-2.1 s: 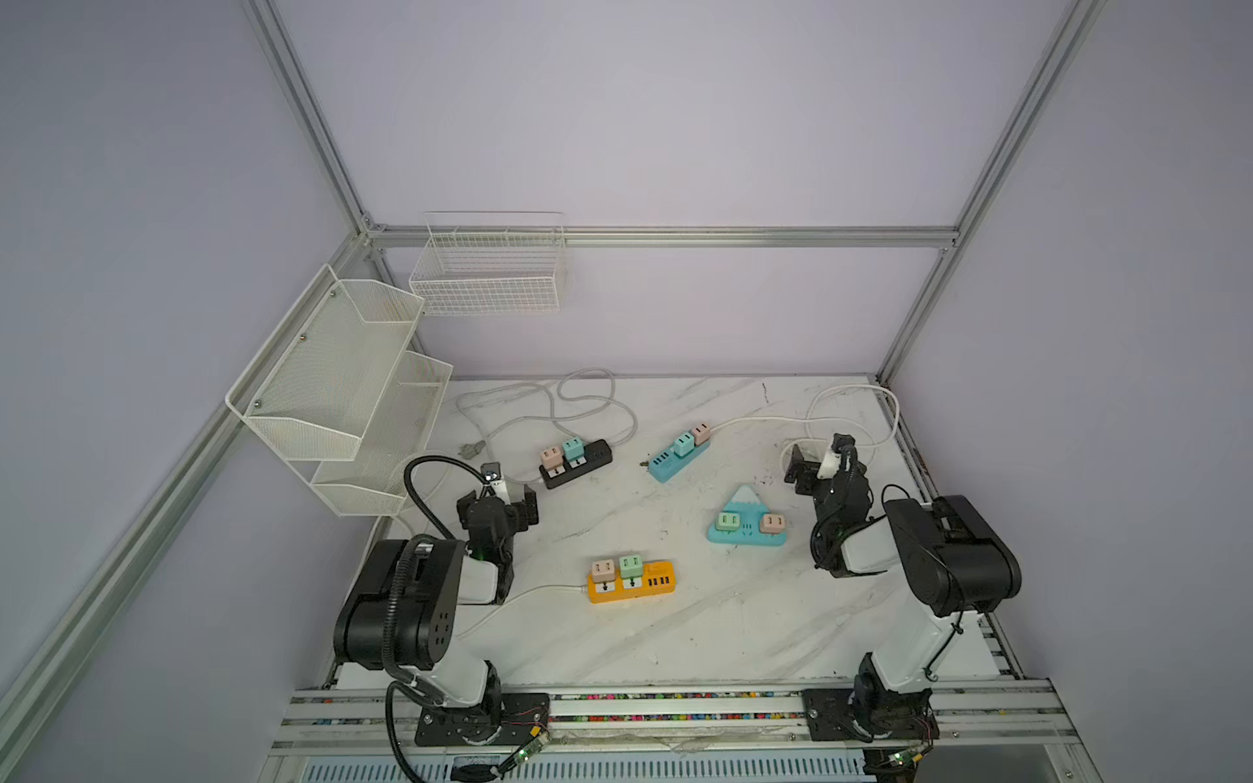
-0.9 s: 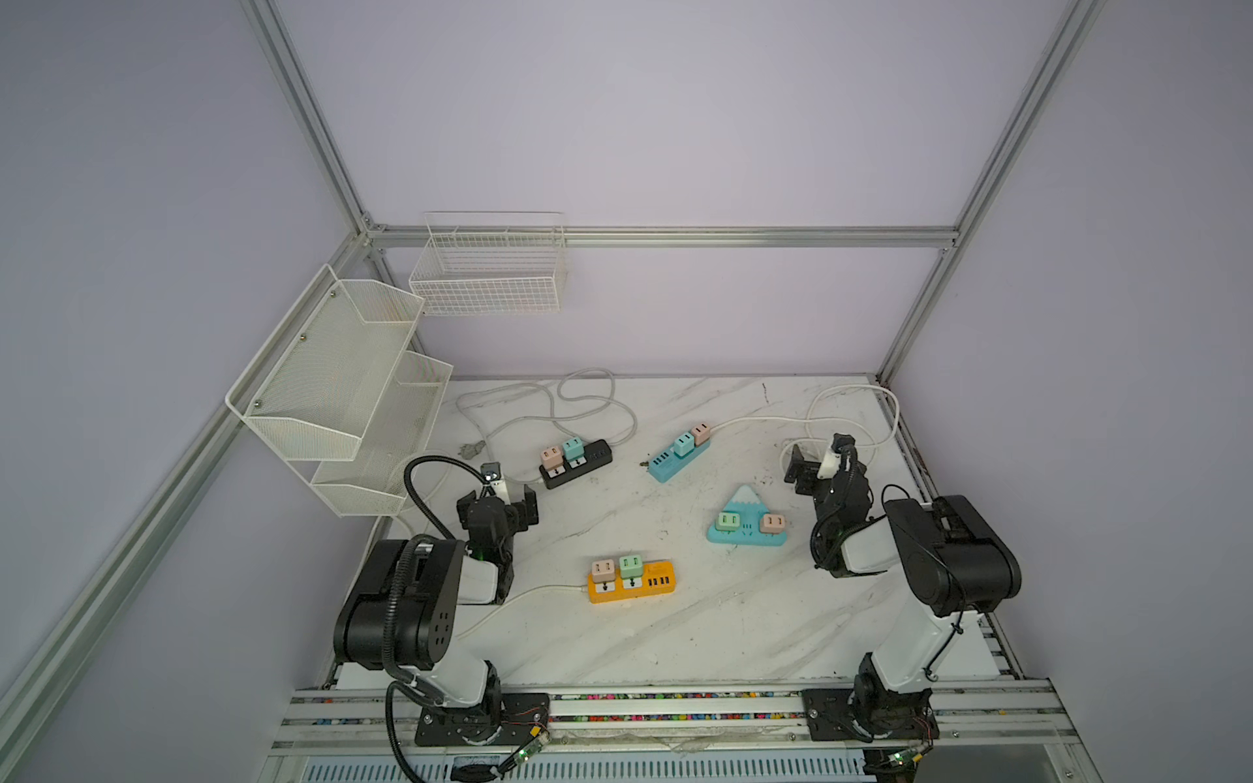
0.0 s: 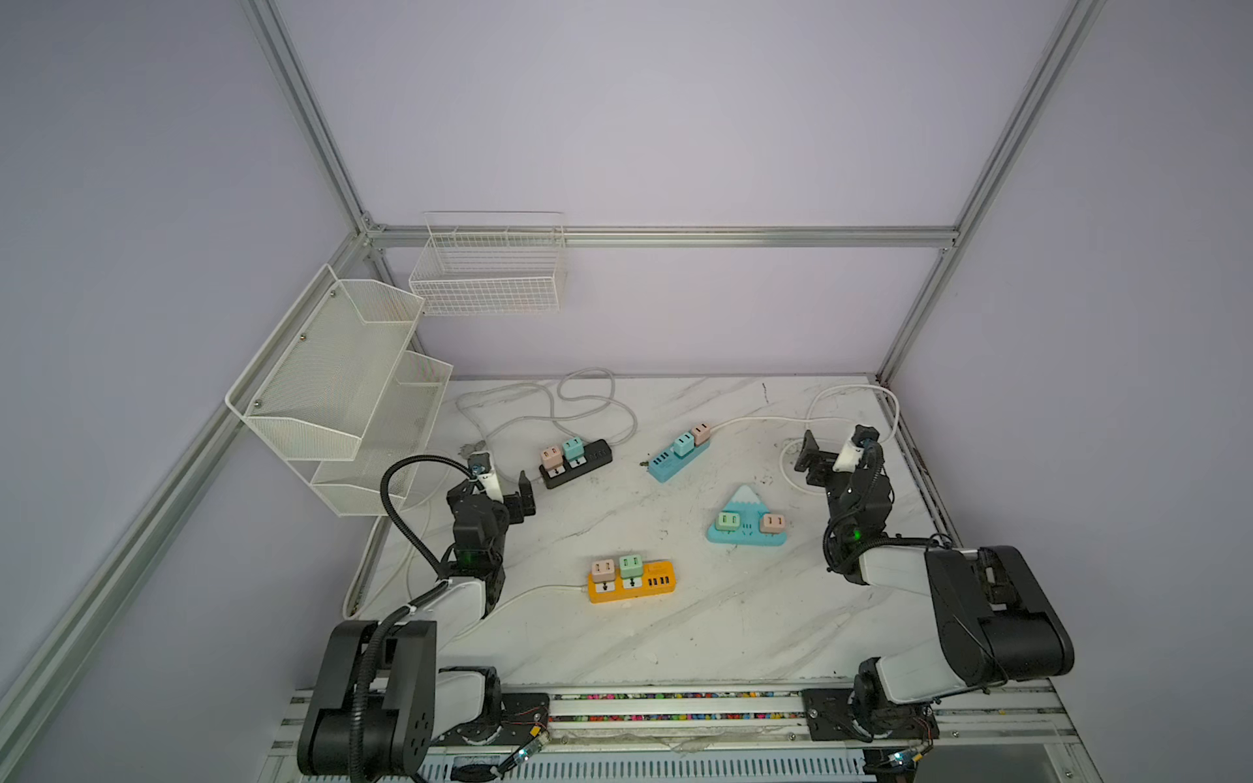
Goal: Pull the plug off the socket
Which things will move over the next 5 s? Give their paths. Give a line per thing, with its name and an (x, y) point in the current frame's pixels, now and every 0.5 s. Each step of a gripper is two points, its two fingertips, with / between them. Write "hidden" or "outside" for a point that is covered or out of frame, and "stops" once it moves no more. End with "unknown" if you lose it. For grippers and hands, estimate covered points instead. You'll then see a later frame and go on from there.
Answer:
robot's left gripper: (472, 479)/(523, 474) (478, 475)/(524, 459) (499, 505)/(537, 481) (524, 477)/(562, 458) (543, 439)/(581, 426) (568, 426)/(604, 415) (593, 429)/(630, 421) (597, 435)/(633, 428) (605, 446)/(641, 440) (619, 447)/(656, 442) (601, 415)/(643, 410)
robot's right gripper: (807, 433)/(855, 440) (814, 420)/(848, 442) (769, 431)/(803, 449) (694, 458)/(731, 464) (654, 472)/(692, 472) (638, 479)/(677, 477) (640, 476)/(681, 475) (646, 476)/(687, 474) (646, 476)/(687, 474) (636, 484)/(678, 480) (613, 483)/(653, 471)

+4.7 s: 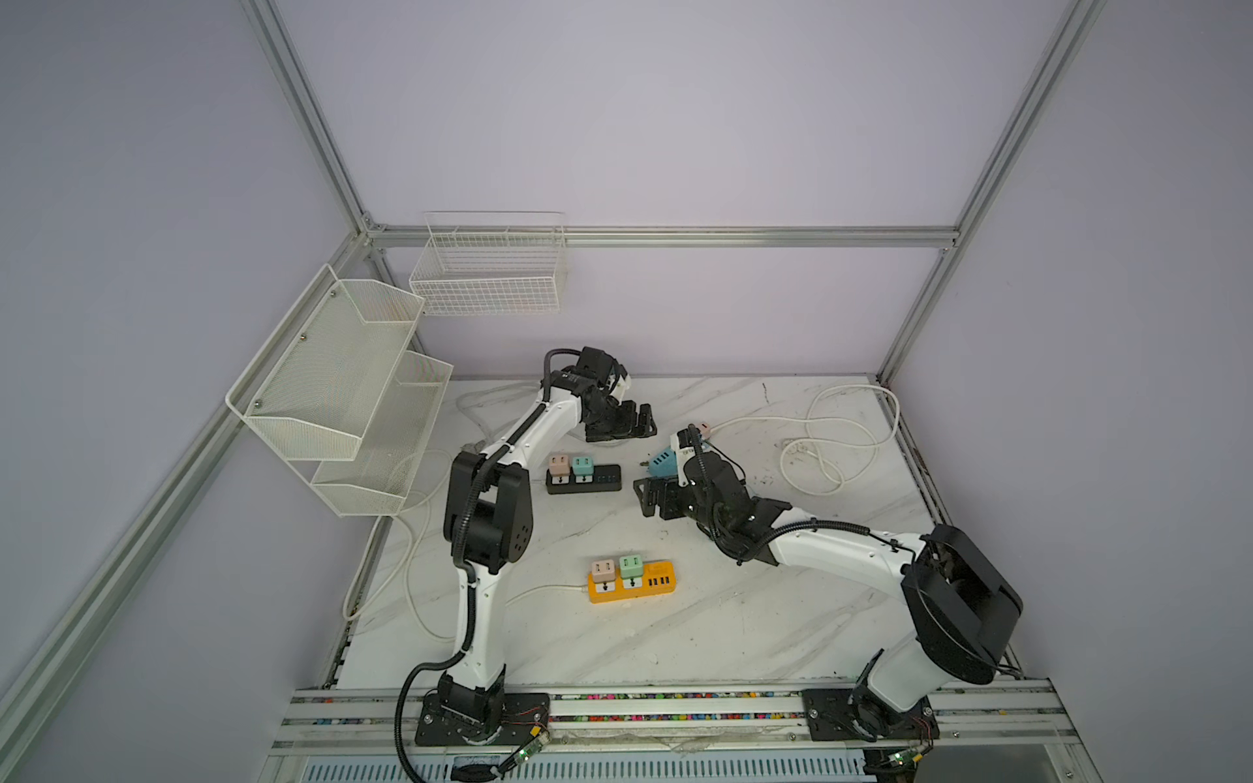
black power strip: (583, 480) (583, 480) (582, 482) (581, 485) (581, 488) (586, 491) (599, 497) (619, 505) stops
teal plug: (582, 466) (582, 466) (580, 468) (579, 470) (578, 472) (580, 473) (593, 476) (615, 482) (616, 483) (617, 482) hidden
pink plug: (558, 466) (558, 466) (557, 467) (555, 467) (556, 467) (562, 463) (578, 462) (601, 467) stops
robot's left gripper: (618, 435)/(657, 430) (580, 430)/(624, 422) (545, 473)/(590, 458) (533, 503)/(575, 480) (521, 517)/(562, 491) (523, 517)/(562, 491) (532, 517)/(570, 492) (543, 517)/(579, 493) (550, 518)/(585, 494) (559, 526)/(590, 505) (576, 507)/(598, 491)
robot's right gripper: (634, 485)/(675, 479) (600, 483)/(638, 467) (598, 484)/(631, 463) (588, 489)/(616, 463) (588, 512)/(607, 489) (586, 504)/(600, 487) (605, 511)/(620, 495) (621, 518)/(638, 504) (617, 510)/(641, 491) (609, 488)/(635, 472) (610, 494)/(633, 479)

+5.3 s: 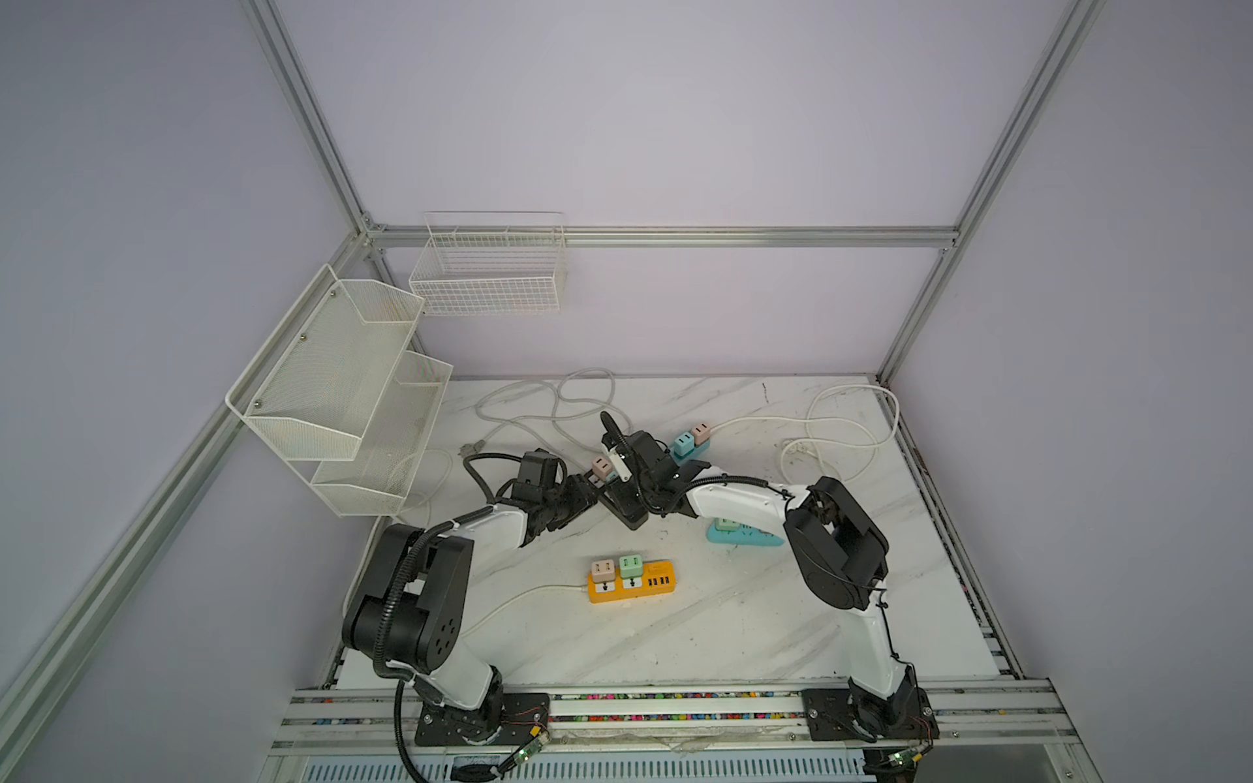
teal plug: hidden hidden hidden hidden hidden (613, 472) (617, 466) (631, 461) (661, 479) (664, 493) (661, 497)
robot's left gripper: (579, 505)/(598, 491) (583, 505)/(598, 493) (590, 503)/(603, 493) (597, 501)/(608, 493) (600, 500)/(609, 493) (601, 500)/(608, 493) (600, 499)/(608, 493) (599, 502)/(609, 494) (601, 485)/(616, 474) (606, 501)/(626, 491) (611, 507)/(632, 496)
robot's right gripper: (607, 493)/(627, 479) (608, 492)/(624, 480) (608, 493)/(622, 483) (611, 492)/(621, 484) (611, 491)/(621, 483) (610, 489)/(620, 480) (612, 484)/(622, 476) (620, 470)/(632, 463) (659, 473)/(671, 471) (660, 491)/(671, 493) (654, 492)/(665, 494)

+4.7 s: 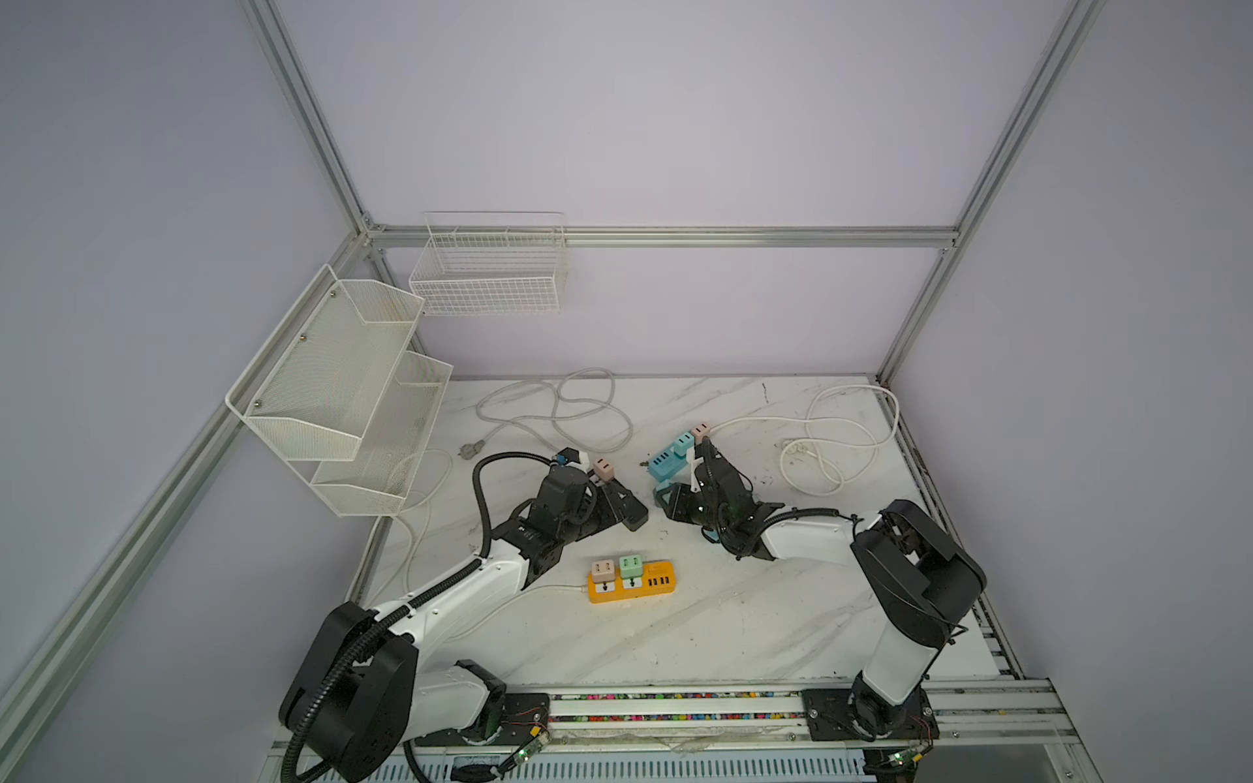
robot's left gripper: (611, 505)/(631, 494) (609, 507)/(632, 496) (604, 512)/(630, 499) (598, 514)/(626, 500) (588, 513)/(619, 500) (559, 504)/(591, 488) (538, 508)/(568, 488) (541, 514)/(570, 493) (543, 517)/(572, 496) (545, 518)/(574, 497) (568, 525)/(588, 509)
robot's right gripper: (658, 495)/(668, 497) (652, 492)/(663, 494) (654, 494)/(665, 496) (655, 494)/(670, 497) (654, 492)/(680, 495) (624, 483)/(653, 479) (596, 480)/(624, 470) (593, 480)/(614, 469) (593, 481)/(608, 471) (601, 488)/(611, 481) (606, 500)/(616, 492)

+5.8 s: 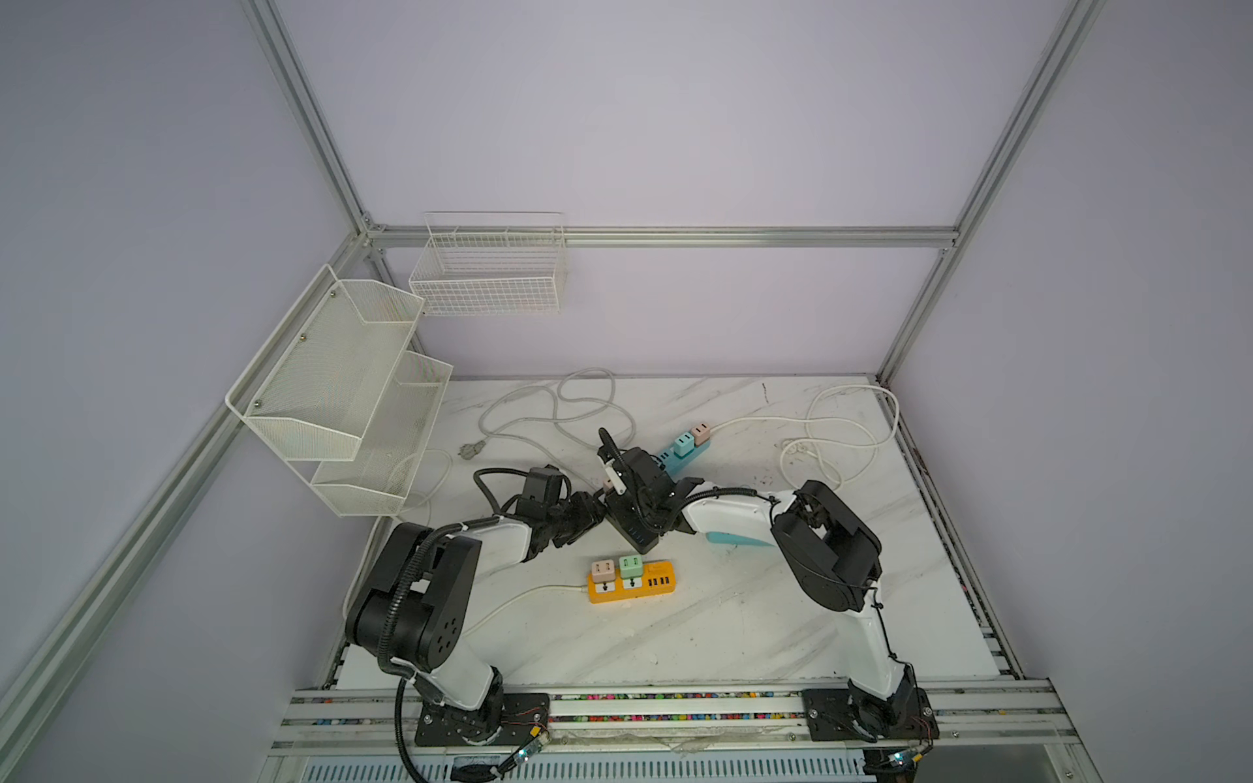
pink plug: (611, 487) (611, 487) (611, 487) (611, 487) (611, 487) (611, 487) (620, 474) (633, 463) (647, 465) (653, 470) (642, 472)
robot's right gripper: (606, 500)/(616, 492) (606, 499)/(616, 492) (606, 498)/(617, 491) (606, 498)/(617, 491) (604, 498)/(615, 490) (604, 498)/(615, 490) (604, 473)/(615, 466) (625, 475)/(637, 470) (651, 474)/(662, 473) (646, 471)/(657, 472) (634, 475)/(644, 476)

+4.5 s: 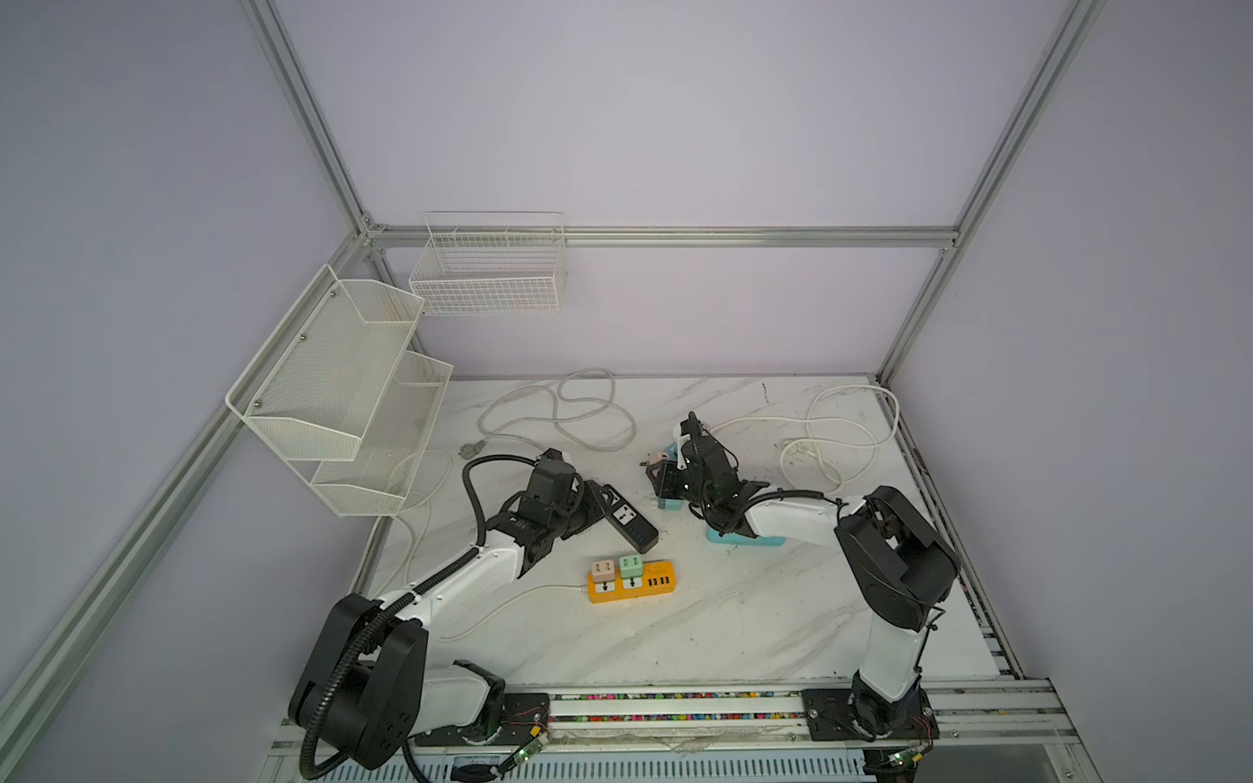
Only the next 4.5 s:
robot's left gripper: (598, 504)/(612, 495) (597, 507)/(613, 497) (595, 510)/(613, 499) (594, 511)/(612, 500) (592, 514)/(612, 501) (585, 518)/(607, 506) (566, 523)/(590, 511) (549, 562)/(569, 550) (562, 597)/(576, 589) (583, 604)/(595, 597)
robot's right gripper: (648, 470)/(659, 471) (634, 475)/(645, 476) (629, 480)/(639, 481) (629, 479)/(641, 481) (629, 479)/(652, 480) (629, 468)/(659, 468) (619, 476)/(651, 470) (623, 527)/(654, 514) (636, 548)/(666, 534) (649, 561)/(679, 549)

